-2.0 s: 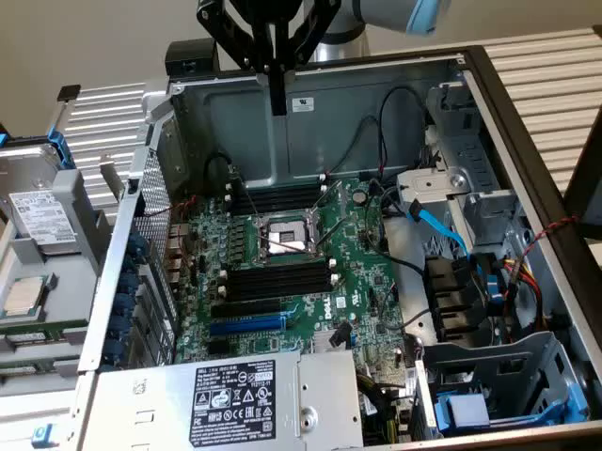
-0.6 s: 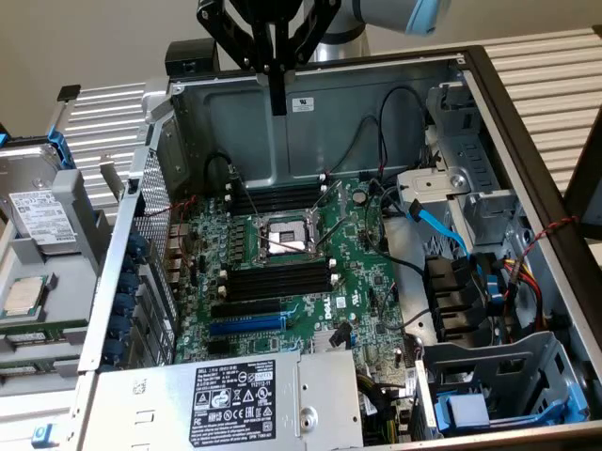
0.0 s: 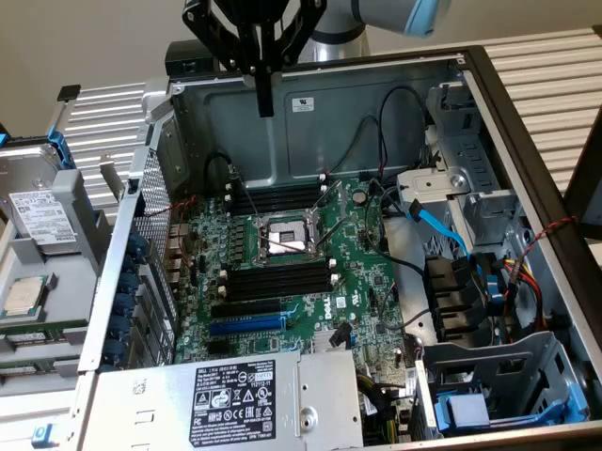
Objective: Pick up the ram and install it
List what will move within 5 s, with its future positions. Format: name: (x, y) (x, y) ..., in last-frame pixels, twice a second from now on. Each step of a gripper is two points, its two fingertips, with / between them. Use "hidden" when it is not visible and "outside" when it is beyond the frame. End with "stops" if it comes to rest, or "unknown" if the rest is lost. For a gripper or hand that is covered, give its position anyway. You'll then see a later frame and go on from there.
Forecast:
black two-finger gripper: (263, 116)/(270, 116) (241, 119)/(248, 119) (219, 122)/(226, 122) (198, 125)/(204, 124) (176, 128)/(183, 127) (154, 131)/(161, 130) (131, 134)/(138, 133) (108, 137)/(115, 136) (86, 140)/(92, 139) (64, 143)/(70, 143) (41, 148)/(48, 147)

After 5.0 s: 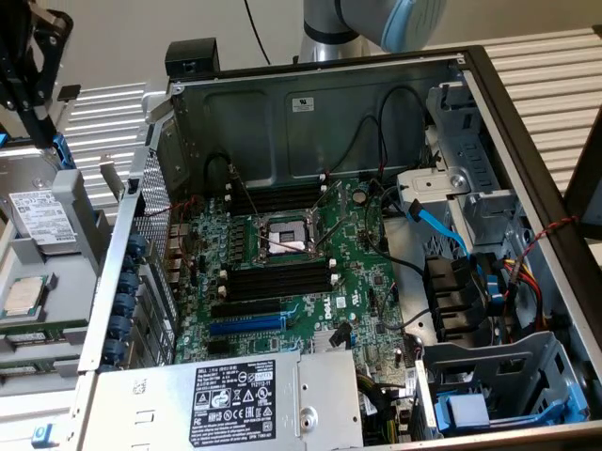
black two-finger gripper: (41, 148)/(48, 147) (24, 155)/(30, 155) (6, 163)/(13, 163) outside outside outside outside outside outside outside outside

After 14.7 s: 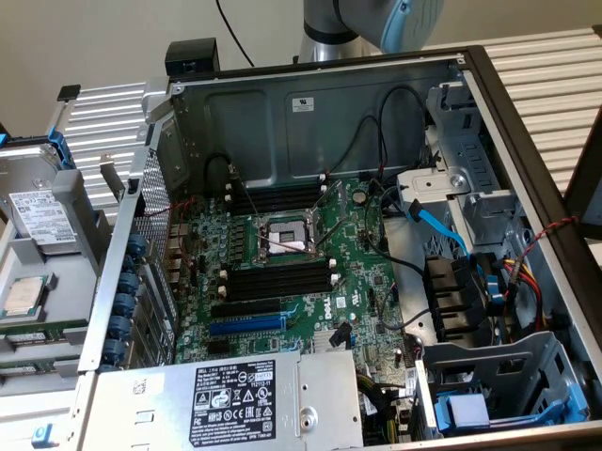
black two-finger gripper: outside outside outside outside outside outside outside outside (2, 238)/(0, 272) (3, 250)/(0, 285) (5, 264)/(0, 301)

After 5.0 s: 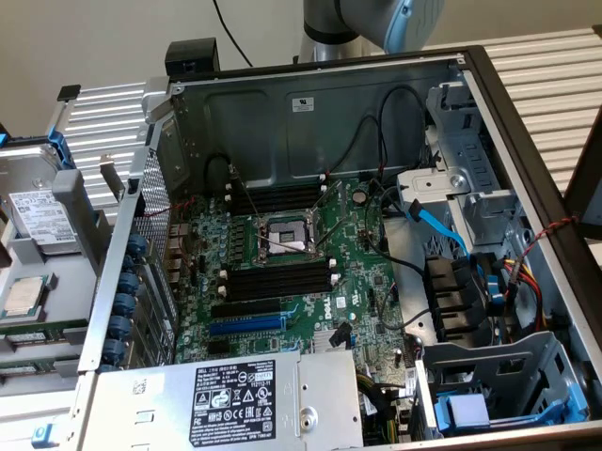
black two-finger gripper: (5, 264)/(0, 301) (8, 275)/(0, 311) (12, 283)/(2, 319) (16, 290)/(6, 326) (20, 298)/(10, 333) (23, 305)/(15, 341) (27, 312)/(20, 348) (31, 319)/(24, 355) (34, 327)/(29, 362) (37, 333)/(33, 368) (40, 339)/(36, 373)

